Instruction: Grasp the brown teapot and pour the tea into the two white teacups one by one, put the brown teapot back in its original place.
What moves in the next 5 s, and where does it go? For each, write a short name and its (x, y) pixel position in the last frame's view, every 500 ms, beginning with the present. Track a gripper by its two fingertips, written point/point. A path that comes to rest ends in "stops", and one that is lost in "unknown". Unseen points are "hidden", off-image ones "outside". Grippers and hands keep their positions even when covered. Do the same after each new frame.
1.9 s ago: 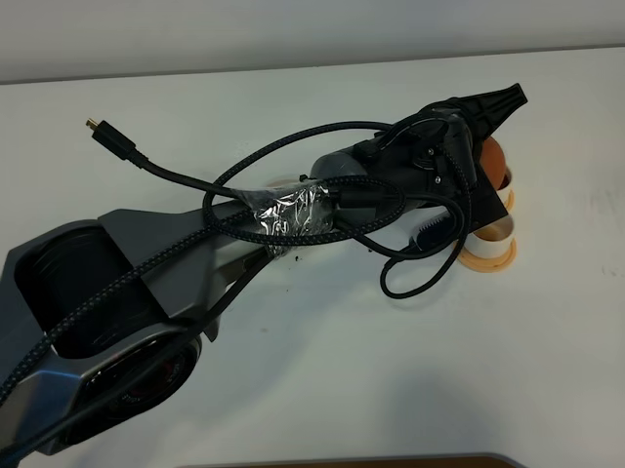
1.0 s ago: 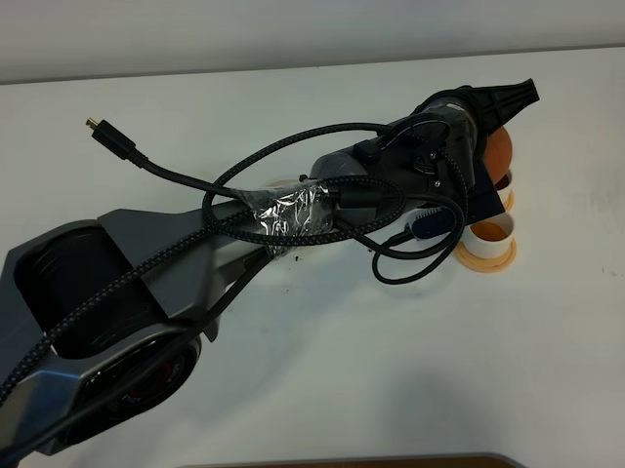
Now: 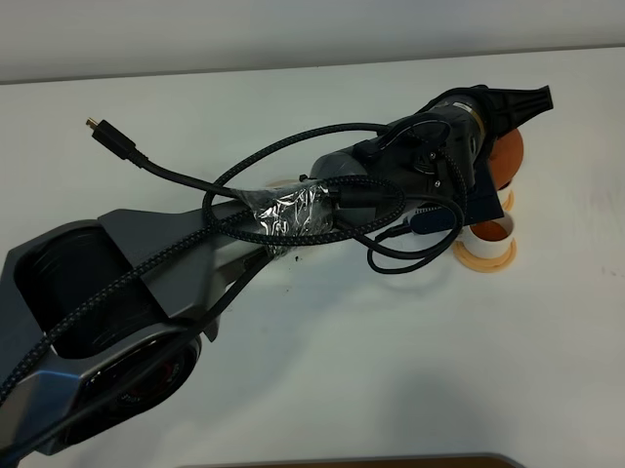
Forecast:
brown teapot: (486, 157) (490, 156) (496, 155) (498, 155) (499, 155) (499, 155) (496, 153) (489, 148) (482, 143) (466, 150) (434, 181)
black robot gripper: (463, 132)/(471, 130) (469, 128)/(477, 127) (476, 125)/(484, 124) (480, 123)/(488, 123) (481, 123)/(489, 123) (481, 123)/(489, 123) (476, 124)/(484, 123) (464, 128)/(472, 125) (451, 131)/(459, 127) (430, 147)/(437, 143) (392, 184)/(398, 186)

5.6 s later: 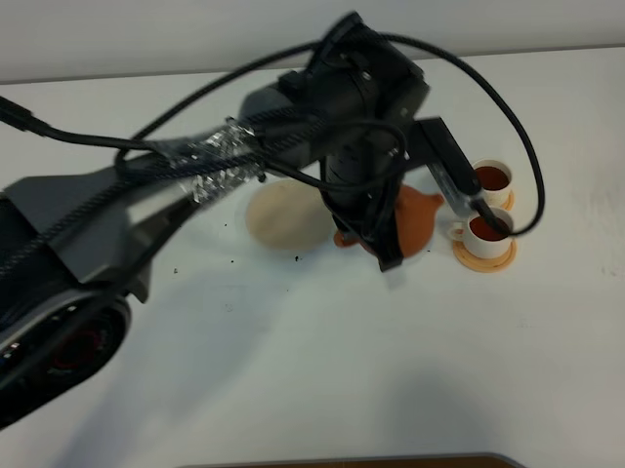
brown teapot: (394, 220) (320, 170) (270, 217) (277, 205) (279, 198) (281, 200) stops
black robot gripper: (343, 232)/(349, 241) (281, 192)/(289, 198) (233, 240)/(242, 247) (239, 227)/(248, 234) (242, 220)/(250, 227) (244, 222)/(253, 229) (245, 223)/(254, 230) (242, 223)/(254, 232) (224, 217)/(248, 233) (188, 186)/(219, 202) (121, 246)/(150, 252)

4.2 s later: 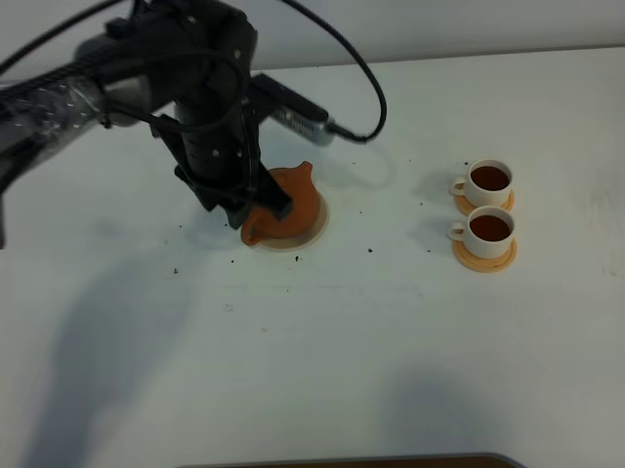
black robot gripper: (209, 210)/(236, 228) (170, 165)/(203, 178) (74, 329)/(99, 327) outside outside outside outside outside outside outside outside

